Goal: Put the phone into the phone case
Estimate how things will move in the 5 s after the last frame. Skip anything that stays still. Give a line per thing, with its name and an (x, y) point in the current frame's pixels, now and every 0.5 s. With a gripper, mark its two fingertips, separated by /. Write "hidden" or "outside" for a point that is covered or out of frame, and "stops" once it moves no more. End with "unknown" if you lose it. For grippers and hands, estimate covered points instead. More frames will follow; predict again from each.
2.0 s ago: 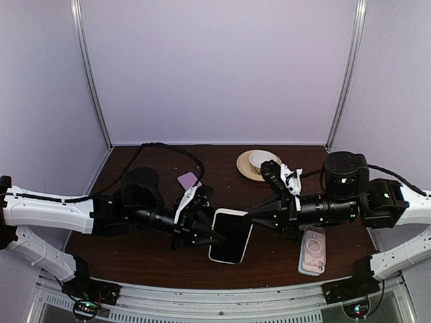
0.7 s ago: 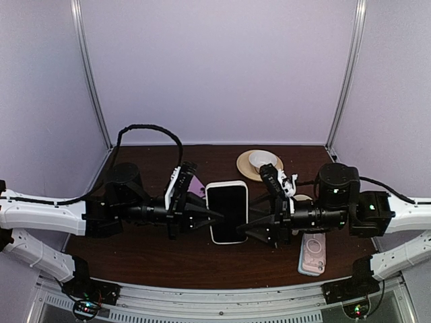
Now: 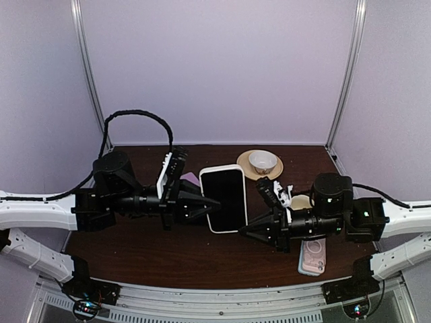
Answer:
phone in white case: (224, 199) (224, 205) (224, 204) (247, 186) (245, 200) (252, 207) (255, 209) stops
left gripper: (221, 205)/(219, 209) (220, 210)/(218, 214) (217, 206)/(215, 210) (190, 178)/(188, 181) (186, 177)/(184, 180) (184, 176)/(182, 178) (180, 176)/(177, 175) (177, 179)/(174, 176) (179, 184)/(176, 180) stops
right gripper: (238, 231)/(245, 224) (237, 229)/(244, 206) (232, 206)/(235, 207) (249, 183)/(252, 181) (251, 194)/(253, 189) (258, 200)/(260, 195) (246, 199)/(246, 188) (247, 209)/(246, 196) (289, 240)/(292, 232) (301, 246)/(304, 241) (306, 240)/(310, 236)

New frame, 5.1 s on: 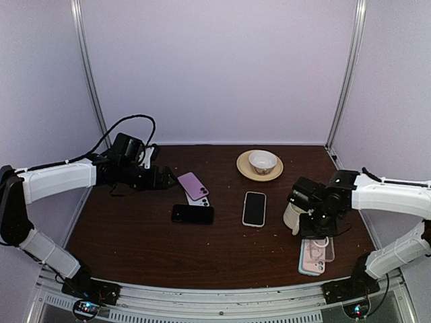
clear phone case with white ring: (321, 242) (309, 208) (255, 230) (251, 257) (255, 255) stops
black phone: (193, 214) (193, 214) (193, 214) (193, 214) (193, 214) (193, 214) (193, 214) (195, 220) (196, 223) (196, 223) (199, 226)
left gripper: (178, 182)/(176, 178) (178, 177)/(175, 173) (176, 176)/(174, 173) (177, 180)/(174, 177) (178, 189)/(175, 184) (178, 200)/(176, 195) (176, 205)/(173, 200) (171, 205)/(169, 200) (170, 199)/(167, 195) (167, 193)/(164, 189) (168, 193)/(165, 189)
right gripper: (307, 239)/(310, 236) (292, 204)/(296, 202) (237, 230)/(242, 227) (229, 249)/(233, 243) (220, 220)/(218, 206) (205, 212)/(198, 200) (195, 222)/(190, 205) (197, 233)/(193, 212) (199, 248)/(196, 220) (200, 226)/(190, 213) (203, 237)/(201, 218)

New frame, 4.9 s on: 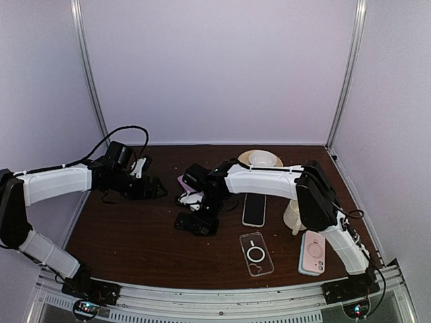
black phone: (196, 224) (207, 233) (221, 247) (227, 253) (225, 252) (215, 210) (206, 160) (203, 152) (205, 154) (185, 164) (168, 166)
left gripper: (168, 193)/(165, 189) (168, 193)/(165, 189) (168, 193)/(165, 189) (168, 192)/(165, 188) (167, 190)/(164, 187) (172, 183)/(163, 174) (186, 177)/(173, 164) (196, 170)/(187, 160) (200, 170)/(195, 164) (180, 177)/(177, 172) (163, 180)/(161, 175)
right gripper: (200, 234)/(197, 215) (211, 245)/(213, 225) (217, 259)/(227, 237) (215, 261)/(228, 241) (211, 257)/(225, 239) (205, 216)/(215, 200) (196, 165)/(209, 157) (192, 155)/(210, 151) (195, 158)/(213, 154) (222, 191)/(226, 175) (243, 236)/(246, 218)

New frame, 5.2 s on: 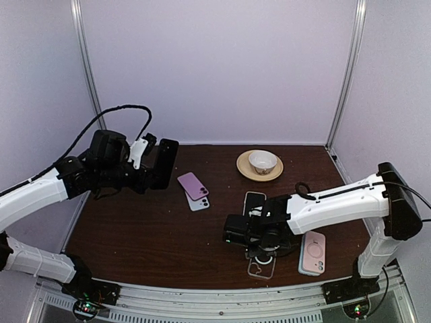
clear phone case with white ring: (263, 256) (258, 256) (232, 260) (200, 272) (200, 271) (198, 263) (192, 254) (190, 252) (190, 253) (202, 254) (237, 250)
black phone: (164, 164) (165, 164) (161, 163) (161, 162) (161, 163) (162, 163) (162, 163) (162, 163) (162, 163) (163, 163) (173, 166)
left gripper: (158, 179)/(156, 175) (159, 179)/(157, 175) (156, 176)/(154, 172) (156, 176)/(154, 172) (156, 176)/(154, 172) (156, 176)/(154, 172) (156, 176)/(154, 172) (156, 176)/(154, 172) (156, 176)/(154, 172) (157, 177)/(155, 173) (167, 179)/(165, 175)
right gripper: (249, 258)/(257, 244) (233, 264)/(249, 254) (221, 273)/(228, 257) (203, 293)/(204, 264) (216, 292)/(215, 265) (218, 275)/(213, 254) (208, 255)/(200, 240) (201, 253)/(195, 239) (195, 252)/(192, 240) (206, 254)/(202, 241) (240, 243)/(236, 230)

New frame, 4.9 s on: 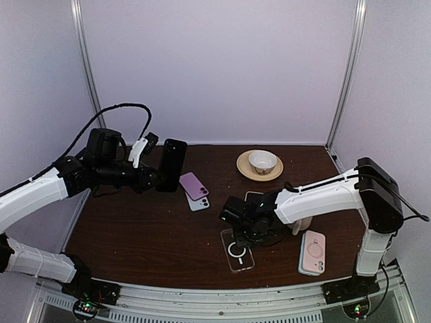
black phone: (171, 166) (181, 163) (180, 149) (179, 143) (194, 148) (201, 169) (208, 153) (209, 152) stops
left gripper: (166, 178)/(163, 174) (175, 177)/(173, 174) (177, 167)/(173, 164) (177, 161)/(174, 159) (189, 167)/(187, 166) (193, 189)/(190, 186) (204, 177)/(193, 149) (209, 178)/(196, 148) (213, 179)/(200, 149) (217, 180)/(204, 149) (216, 180)/(203, 149)
right gripper: (240, 247)/(237, 236) (228, 209)/(222, 191) (179, 158)/(180, 137) (173, 150)/(184, 131) (198, 152)/(217, 132) (197, 173)/(202, 172) (203, 154)/(208, 152) (204, 154)/(209, 151) (204, 155)/(211, 151) stops

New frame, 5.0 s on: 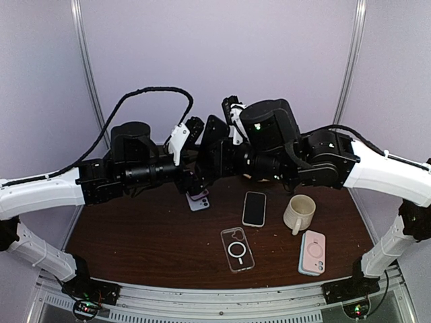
black phone: (211, 152) (207, 151) (197, 153) (196, 154) (195, 155) (211, 184) (235, 231) (237, 243) (237, 246) (238, 248) (239, 250)
left gripper: (215, 180)/(203, 149) (213, 180)/(205, 149) (206, 193)/(207, 161) (204, 198)/(208, 165) (204, 199)/(209, 166) (200, 206)/(197, 169) (193, 222)/(191, 182) (189, 222)/(188, 180) (187, 220)/(186, 178) stops
right gripper: (205, 157)/(212, 153) (202, 157)/(208, 154) (207, 185)/(217, 145) (189, 184)/(198, 144) (183, 182)/(191, 144) (200, 202)/(212, 176) (228, 246)/(237, 227) (227, 250)/(245, 239) (225, 254)/(247, 244) (224, 257)/(248, 246) (225, 259)/(249, 249)

